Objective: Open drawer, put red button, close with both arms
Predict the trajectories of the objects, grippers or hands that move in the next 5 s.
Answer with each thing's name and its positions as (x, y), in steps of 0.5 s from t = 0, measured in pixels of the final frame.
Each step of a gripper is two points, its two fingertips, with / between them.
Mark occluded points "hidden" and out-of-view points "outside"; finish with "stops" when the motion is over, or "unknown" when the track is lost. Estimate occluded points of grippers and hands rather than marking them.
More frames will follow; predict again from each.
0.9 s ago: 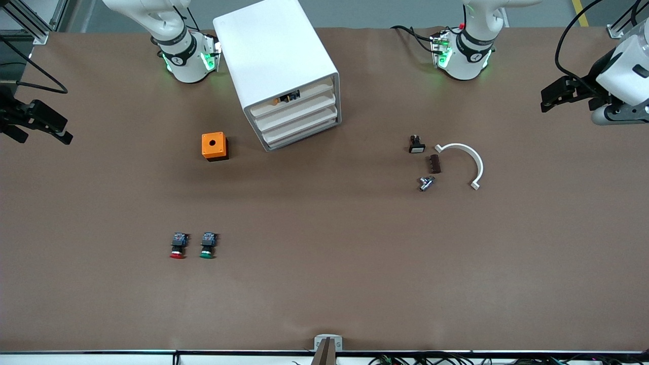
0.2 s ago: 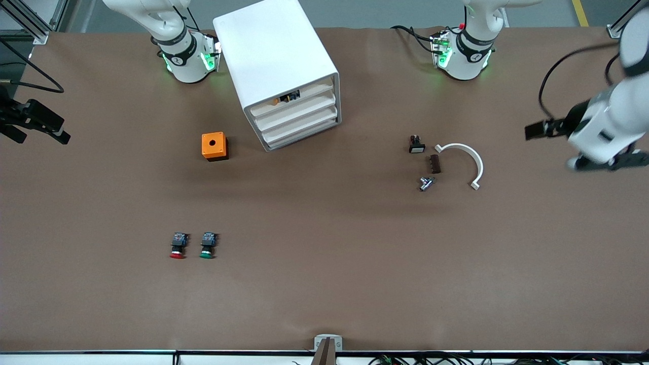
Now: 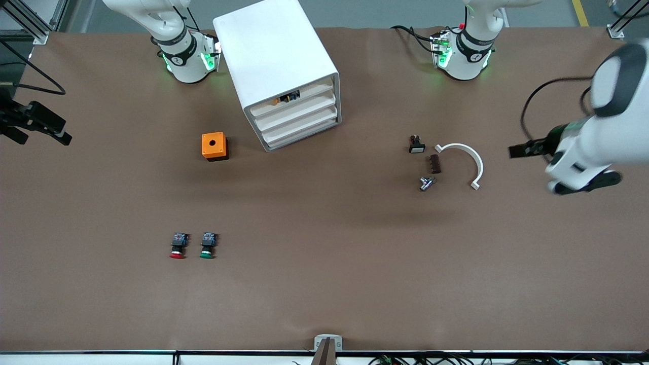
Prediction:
red push button: (178, 245) (178, 245) (178, 245) (178, 245) (178, 245) (178, 245) (182, 241) (194, 224) (206, 208) (243, 183) (284, 163)
white drawer: (282, 85) (282, 85) (282, 85) (282, 85) (282, 85) (282, 85) (283, 87) (287, 95) (291, 102) (300, 121) (305, 131)
robot's left gripper: (512, 150)/(548, 143) (447, 174)/(477, 160) (393, 178)/(413, 156) (353, 169)/(361, 143) (330, 156)/(330, 137) (314, 137)/(314, 121) (305, 120)/(303, 107) (301, 110)/(300, 101) (308, 122)/(307, 119) (325, 153)/(325, 149) (340, 179)/(339, 158)
robot's right gripper: (28, 141)/(69, 142) (60, 176)/(97, 177) (108, 212)/(139, 213) (144, 228)/(171, 229) (169, 234)/(194, 235) (174, 235)/(190, 236) (176, 234)/(187, 235) (178, 221)/(190, 223) (207, 193)/(219, 199) (250, 163)/(260, 172) (294, 148)/(302, 158)

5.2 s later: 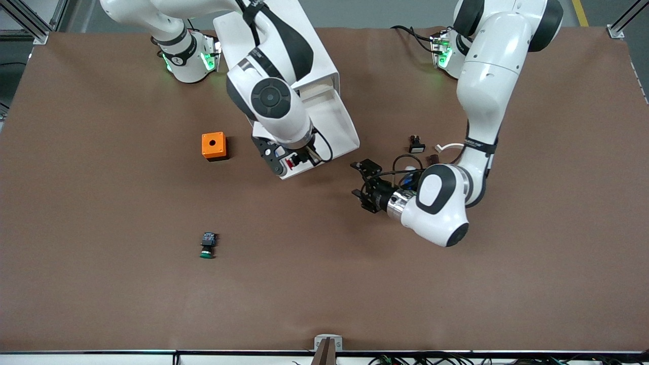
red push button: (298, 158) (313, 155) (315, 155) (315, 155) (315, 155) hidden hidden hidden (292, 109) stops
white drawer: (305, 131) (305, 131) (305, 131) (305, 131) (304, 129) (294, 108) (282, 85) stops
robot's left gripper: (353, 190)/(351, 165) (392, 205)/(397, 176) (396, 203)/(414, 178) (363, 203)/(388, 188) (323, 183)/(349, 174) (296, 153)/(321, 143) (282, 133)/(306, 120) (289, 145)/(311, 130) (373, 209)/(397, 188) (462, 204)/(494, 188) (530, 158)/(570, 148)
robot's right gripper: (306, 146)/(314, 156) (320, 143)/(326, 153) (320, 142)/(327, 155) (261, 148)/(279, 173) (170, 172)/(197, 190) (100, 178)/(134, 187) (54, 169)/(90, 175) (34, 158)/(74, 162) (30, 157)/(70, 163) (26, 159)/(66, 165) (25, 159)/(65, 164)

